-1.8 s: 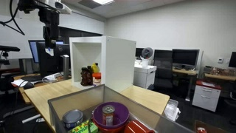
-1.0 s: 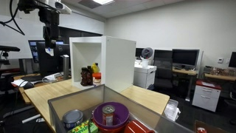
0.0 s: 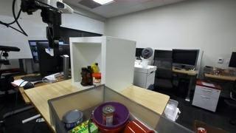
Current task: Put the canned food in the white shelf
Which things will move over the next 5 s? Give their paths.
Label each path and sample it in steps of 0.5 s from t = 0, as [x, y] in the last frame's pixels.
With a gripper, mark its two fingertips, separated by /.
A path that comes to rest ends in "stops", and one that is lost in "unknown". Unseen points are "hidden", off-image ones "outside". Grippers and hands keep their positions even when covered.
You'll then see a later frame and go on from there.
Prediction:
gripper: [56, 49]/[52, 48] [62, 50]/[59, 49] [65, 55]/[65, 53] [75, 63]/[76, 60] [77, 75]/[82, 70] [78, 83]/[86, 77] [89, 89]/[96, 82] [98, 87]/[102, 81] [101, 86]/[104, 81] [103, 91]/[105, 85] [106, 100]/[107, 92]

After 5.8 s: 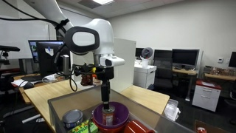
orange-labeled food can: [108, 116] [108, 116] [108, 116] [109, 116] [110, 116] [111, 115] [108, 111] [108, 99] [106, 89] [104, 80] [100, 76]
gripper: [107, 109]/[108, 99] [107, 113]/[108, 104] [106, 119]/[106, 109] [106, 120]/[107, 112] [108, 120]/[108, 113] [109, 120]/[109, 113] [105, 114]/[106, 108] [105, 99]/[105, 94] [104, 88]/[103, 85] [103, 78]/[100, 77] [100, 75]/[97, 74]

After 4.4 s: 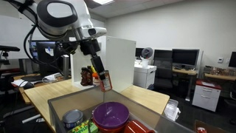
orange-labeled food can: [105, 81] [101, 77] [98, 74] [94, 74] [91, 73] [90, 74] [90, 76] [90, 76] [90, 77] stops
gripper: [104, 81]/[102, 79] [101, 76]/[97, 75] [98, 72]/[94, 72] [95, 70]/[90, 70] [91, 71]/[87, 71] [91, 72]/[86, 72] [92, 74]/[87, 74] [92, 75]/[87, 75] [92, 75]/[87, 75] [91, 75]/[87, 75] [91, 76]/[86, 77]

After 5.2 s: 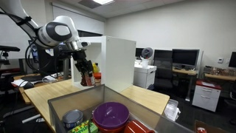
orange-labeled food can: [90, 79] [91, 80] [92, 81] [94, 81] [95, 81] [96, 81] stops
gripper: [91, 77]/[86, 77] [93, 79]/[88, 79] [95, 80]/[90, 81] [97, 83]/[92, 83] [98, 83]/[93, 83] [99, 83]/[95, 83] [101, 83]/[97, 83] [101, 83]/[97, 83] [101, 83]/[97, 83] [101, 83]/[96, 83] [101, 82]/[94, 82]

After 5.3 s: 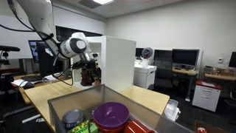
gripper: [101, 82]/[94, 82] [101, 82]/[94, 82] [100, 82]/[93, 83] [98, 81]/[91, 82] [98, 81]/[91, 82] [99, 81]/[91, 82] [99, 82]/[91, 82] [99, 82]/[92, 82] [96, 83]/[90, 83] [96, 82]/[89, 82] [95, 79]/[88, 80]

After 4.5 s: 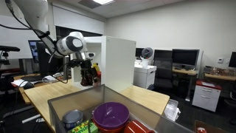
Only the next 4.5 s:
gripper: [96, 82]/[89, 82] [95, 79]/[88, 80] [95, 80]/[88, 80] [94, 81]/[86, 82] [87, 86]/[79, 86] [79, 87]/[71, 87] [76, 82]/[68, 83] [75, 80]/[67, 82] [73, 76]/[66, 78] [75, 71]/[68, 73]

